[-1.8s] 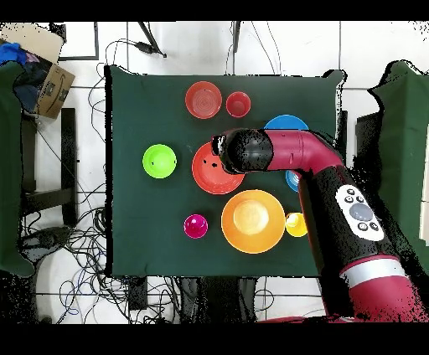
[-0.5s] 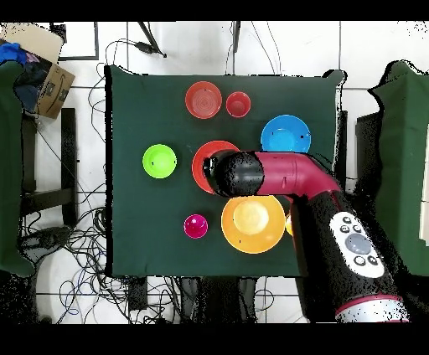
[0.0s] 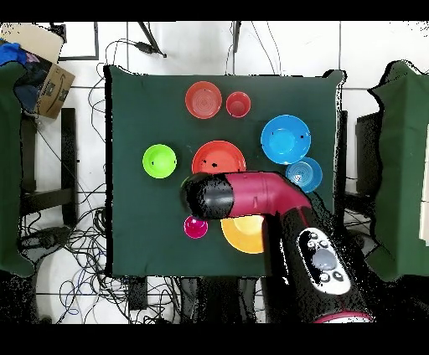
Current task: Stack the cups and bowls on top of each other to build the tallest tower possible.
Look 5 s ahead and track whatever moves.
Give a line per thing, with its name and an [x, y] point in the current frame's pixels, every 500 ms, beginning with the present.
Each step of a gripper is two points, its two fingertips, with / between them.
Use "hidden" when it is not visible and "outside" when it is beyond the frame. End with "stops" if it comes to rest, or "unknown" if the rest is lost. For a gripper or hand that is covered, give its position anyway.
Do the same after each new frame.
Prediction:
magenta cup: [196, 226] hidden hidden hidden hidden hidden hidden [201, 228] hidden hidden [204, 220]
gripper: [198, 188]/[212, 188] [188, 200]/[202, 200] [187, 205]/[201, 206] [188, 212]/[201, 213] [187, 217]/[200, 219] [186, 221]/[199, 222] [185, 224]/[197, 226] [188, 227]/[199, 228] [197, 227]/[197, 227] [198, 225]/[198, 225] [196, 215]/[196, 215]

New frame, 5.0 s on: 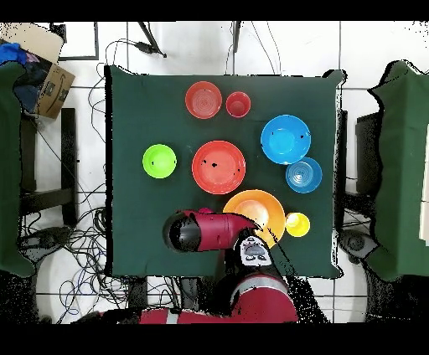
gripper: [196, 216]/[196, 216] [199, 200]/[199, 200] [202, 188]/[202, 188] [213, 170]/[213, 170] [224, 145]/[224, 145] [226, 133]/[226, 133] [225, 133]/[225, 133] [228, 124]/[228, 124] [225, 114]/[225, 114] [225, 111]/[225, 111] [234, 106]/[234, 106]

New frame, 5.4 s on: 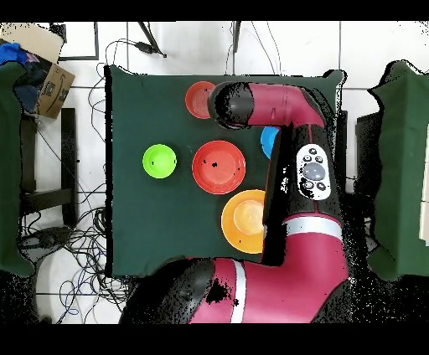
gripper: [242, 100]/[242, 100] [240, 98]/[240, 98] [239, 97]/[239, 97] [239, 96]/[239, 96] [237, 96]/[237, 96] [229, 95]/[229, 95] [226, 94]/[226, 94] [227, 96]/[227, 96] [226, 100]/[226, 100] [230, 100]/[230, 100] [231, 101]/[231, 101]

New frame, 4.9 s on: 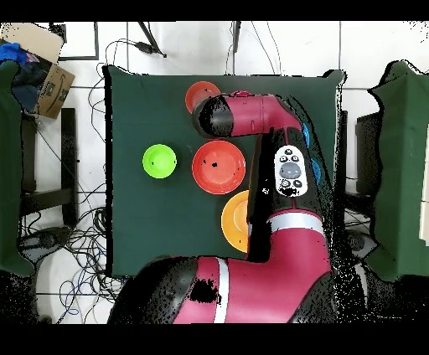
gripper: [231, 101]/[231, 101] [230, 102]/[230, 102] [230, 102]/[230, 102] [231, 100]/[231, 100] [227, 101]/[240, 102] [227, 101]/[240, 103] [227, 99]/[240, 101] [228, 95]/[243, 97] [234, 115]/[249, 117] [246, 149]/[260, 152] [270, 185]/[283, 191]

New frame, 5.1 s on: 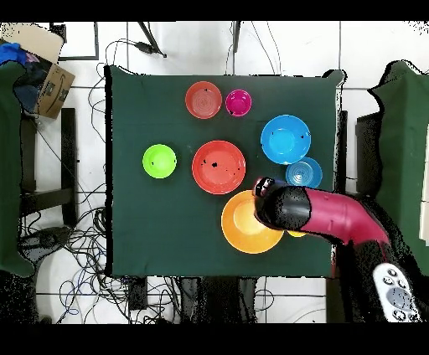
large orange bowl: [253, 221] [253, 221] [253, 221] [253, 221] [253, 221] [253, 221] [254, 221] [255, 220] [258, 215] [266, 216] [269, 216]
yellow cup: [297, 224] hidden hidden [297, 224] [297, 224] [297, 224] [297, 224] [298, 225] [301, 226] [307, 227] [310, 228]
gripper: [270, 184]/[283, 190] [286, 201]/[298, 208] [279, 202]/[291, 209] [273, 206]/[284, 212] [275, 209]/[286, 215] [285, 213]/[296, 219] [286, 214]/[298, 219] [285, 213]/[296, 219] [288, 218]/[299, 224] [297, 221]/[308, 227] [301, 220]/[311, 227]

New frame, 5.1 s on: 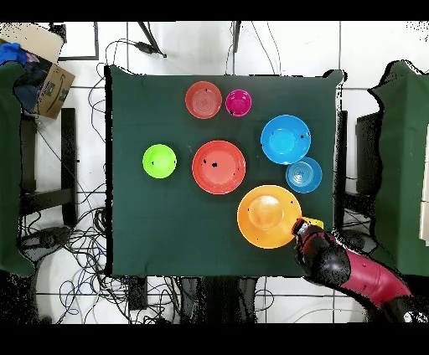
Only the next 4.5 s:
yellow cup: [311, 228] [311, 226] [311, 221] [310, 216] [309, 214] [309, 211] [309, 208] [312, 207] hidden hidden
gripper: [301, 219]/[312, 226] [301, 217]/[311, 224] [300, 212]/[311, 219] [299, 206]/[309, 212] [296, 203]/[307, 209] [293, 201]/[304, 207] [297, 198]/[308, 205] [305, 195]/[315, 203] [309, 191]/[319, 199] [311, 191]/[320, 198]

